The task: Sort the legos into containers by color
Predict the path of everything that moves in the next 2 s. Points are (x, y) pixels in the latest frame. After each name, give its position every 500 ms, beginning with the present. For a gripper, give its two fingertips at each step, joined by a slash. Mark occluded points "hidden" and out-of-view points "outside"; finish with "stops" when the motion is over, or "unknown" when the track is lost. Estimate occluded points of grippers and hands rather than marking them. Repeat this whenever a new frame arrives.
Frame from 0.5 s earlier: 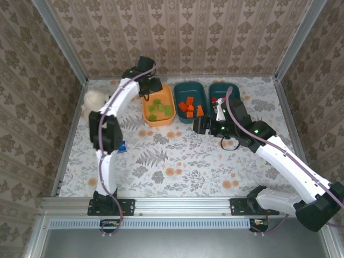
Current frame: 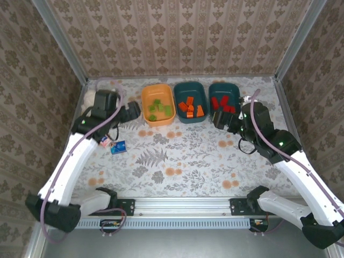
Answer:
robot's left gripper: (115, 114)/(135, 108) (90, 142)/(111, 141) (96, 133)/(114, 130) (101, 130)/(120, 129) (101, 124)/(120, 122)
robot's right gripper: (218, 115)/(239, 119) (239, 133)/(261, 135) (239, 124)/(258, 127) (237, 120)/(256, 123) (235, 117)/(253, 119)

